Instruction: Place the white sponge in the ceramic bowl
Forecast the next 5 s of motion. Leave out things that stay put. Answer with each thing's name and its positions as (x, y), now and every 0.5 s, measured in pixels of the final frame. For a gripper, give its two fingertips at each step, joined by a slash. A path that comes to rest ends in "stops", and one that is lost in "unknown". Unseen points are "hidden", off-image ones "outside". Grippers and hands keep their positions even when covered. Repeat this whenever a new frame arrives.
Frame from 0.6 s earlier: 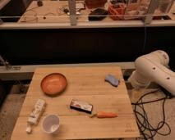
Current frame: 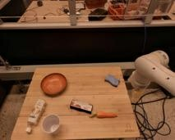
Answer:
robot's right gripper: (135, 101)/(129, 81) (135, 101)/(129, 81) (134, 100)/(129, 81) (132, 95)/(127, 76) (130, 91)/(125, 73) (128, 90)/(123, 72) (127, 88)/(121, 71) (125, 86)/(119, 69) (123, 84)/(117, 69) (122, 84)/(115, 69) (120, 85)/(113, 71)

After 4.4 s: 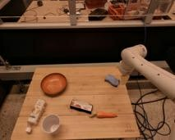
robot's right gripper: (122, 84)/(116, 69) (121, 85)/(114, 70) (119, 86)/(112, 72) (118, 87)/(111, 73) (118, 88)/(111, 74) (118, 88)/(111, 74) (118, 88)/(111, 74) stops

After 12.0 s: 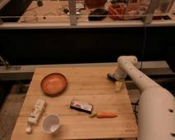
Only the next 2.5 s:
blue sponge: (113, 79) (113, 79) (112, 80) (112, 80) (110, 79) (107, 76)
robot's right gripper: (115, 87)/(114, 80) (115, 84)/(115, 81) (115, 83)/(115, 82) (114, 82)/(114, 81) (113, 81)/(112, 80) (109, 78)/(108, 77)

